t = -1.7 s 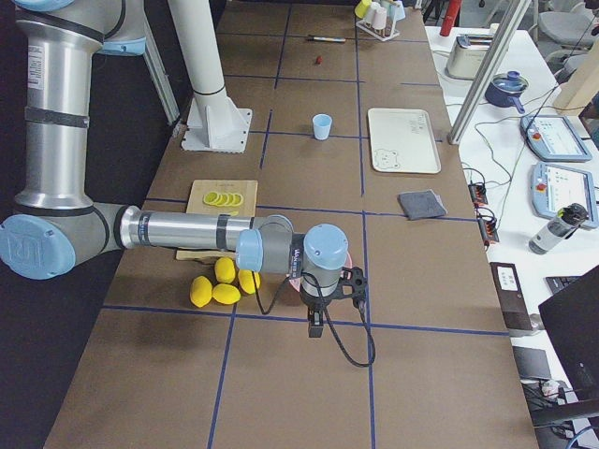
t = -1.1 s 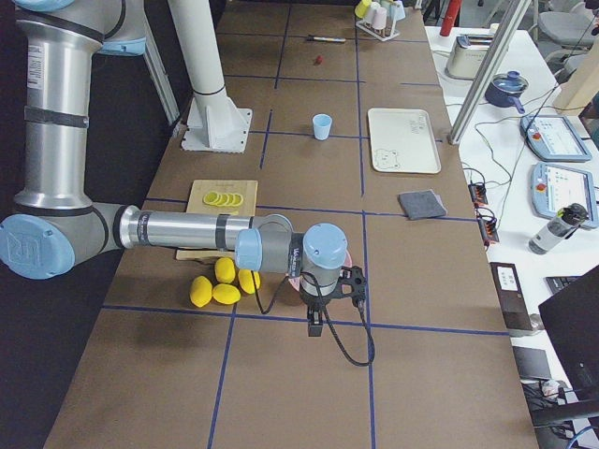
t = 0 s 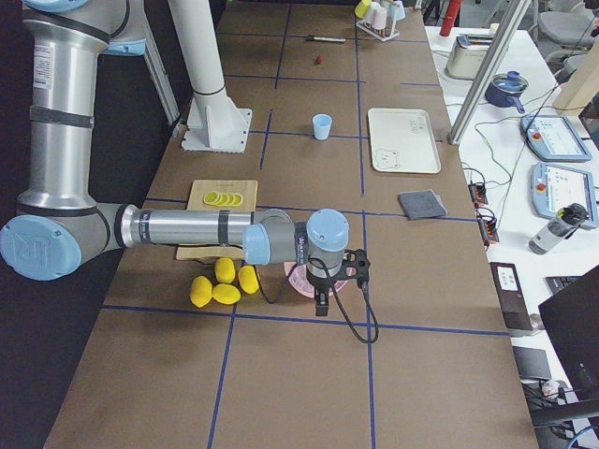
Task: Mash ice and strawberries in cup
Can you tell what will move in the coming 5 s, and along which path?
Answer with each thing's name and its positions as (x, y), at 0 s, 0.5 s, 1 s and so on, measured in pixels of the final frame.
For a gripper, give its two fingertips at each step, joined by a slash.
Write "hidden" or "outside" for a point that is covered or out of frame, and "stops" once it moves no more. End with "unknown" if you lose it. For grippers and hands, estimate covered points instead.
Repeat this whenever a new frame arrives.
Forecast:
clear ice cube: (299, 268) (299, 268) (299, 268) (299, 268) (299, 268) (299, 266) (299, 262) (308, 215) (311, 173) (311, 135) (311, 107)
robot's right gripper: (319, 271)/(318, 302) (318, 244)/(308, 269) (317, 242)/(304, 262) (314, 249)/(302, 267) (314, 253)/(301, 270) (311, 256)/(303, 268) (310, 256)/(305, 263) (317, 214)/(312, 221) (317, 146)/(312, 152) (310, 114)/(306, 119) (318, 109)/(314, 113)

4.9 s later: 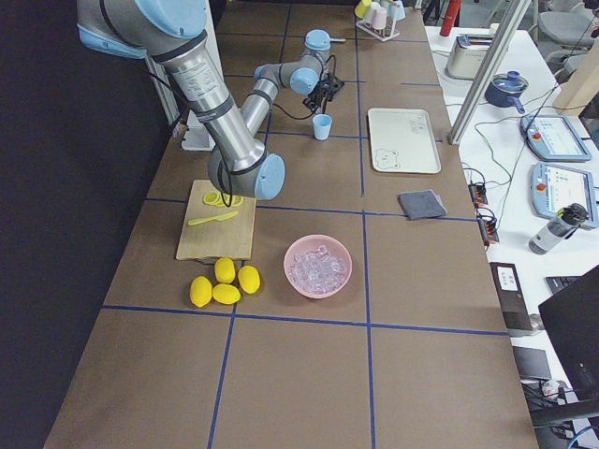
robot's right gripper: (317, 108)/(313, 113) (321, 112)/(316, 116) (322, 113)/(318, 118) (324, 111)/(316, 119) (334, 108)/(321, 123) (332, 145)/(323, 165) (319, 207)/(320, 231) (313, 239)/(322, 263) (309, 260)/(318, 284) (306, 259)/(316, 282) (305, 262)/(314, 282)

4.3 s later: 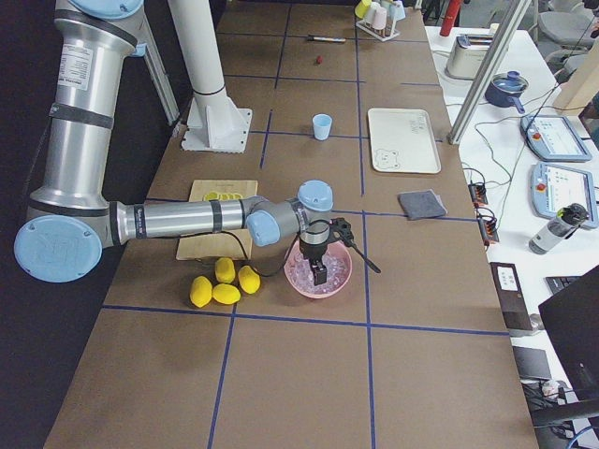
robot's right gripper: (307, 260)/(317, 283) (305, 260)/(315, 281) (307, 264)/(315, 281) (309, 272)/(313, 280) (312, 260)/(315, 265) (316, 204)/(316, 210) (317, 148)/(315, 153) (323, 118)/(320, 122) (327, 111)/(324, 114) (325, 113)/(321, 117) (326, 112)/(317, 120)

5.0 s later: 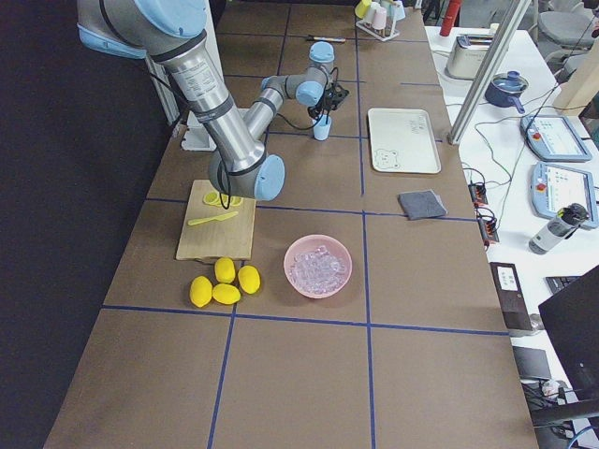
robot's right gripper: (326, 112)/(318, 120) (326, 122)/(315, 139) (328, 165)/(322, 187) (319, 215)/(323, 239) (315, 244)/(325, 266) (316, 255)/(326, 277) (317, 256)/(325, 275) (318, 258)/(325, 272) (320, 256)/(323, 262) (330, 207)/(331, 212) (331, 144)/(329, 149)

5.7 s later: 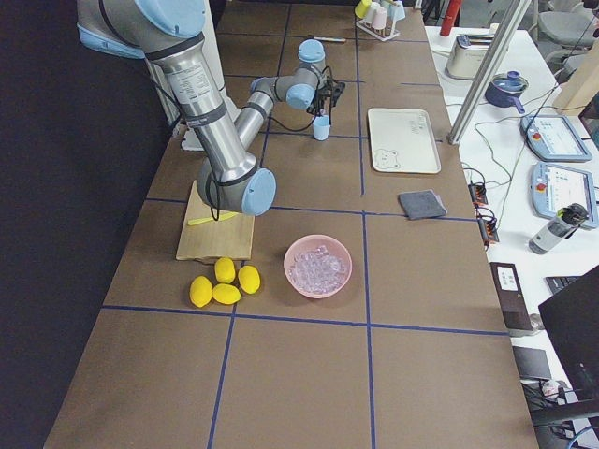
robot's left gripper: outside outside outside outside (324, 3)/(322, 8) (325, 19)/(324, 25) (325, 37)/(324, 45) (323, 51)/(322, 60) (324, 56)/(323, 65) stops
robot's right gripper: (321, 112)/(318, 116) (318, 113)/(315, 117) (319, 112)/(315, 120) (325, 107)/(317, 120) (327, 132)/(319, 152) (322, 177)/(319, 201) (316, 212)/(316, 238) (315, 224)/(318, 252) stops

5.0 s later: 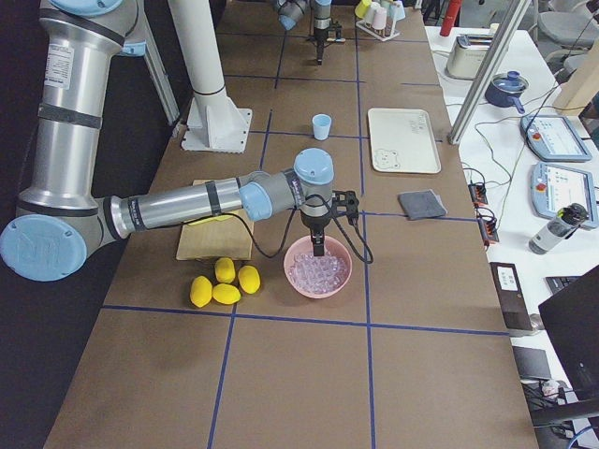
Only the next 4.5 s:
red strawberry: (319, 60) (319, 60) (319, 60) (323, 62) (324, 76) (320, 108) hidden hidden hidden hidden
robot's left gripper: (323, 57)/(322, 66) (322, 59)/(322, 66) (323, 62)/(323, 65) (328, 67)/(329, 68) (323, 91)/(324, 91) (324, 111)/(324, 112) (323, 113)/(324, 114) (322, 111)/(325, 113) (327, 98)/(328, 100) (338, 67)/(337, 69)
robot's right gripper: (316, 226)/(319, 253) (317, 227)/(319, 254) (317, 226)/(319, 254) (316, 227)/(319, 254) (317, 227)/(319, 254) (318, 226)/(320, 254) (318, 227)/(320, 254) (318, 227)/(320, 255) (318, 238)/(321, 265) (323, 252)/(329, 281)

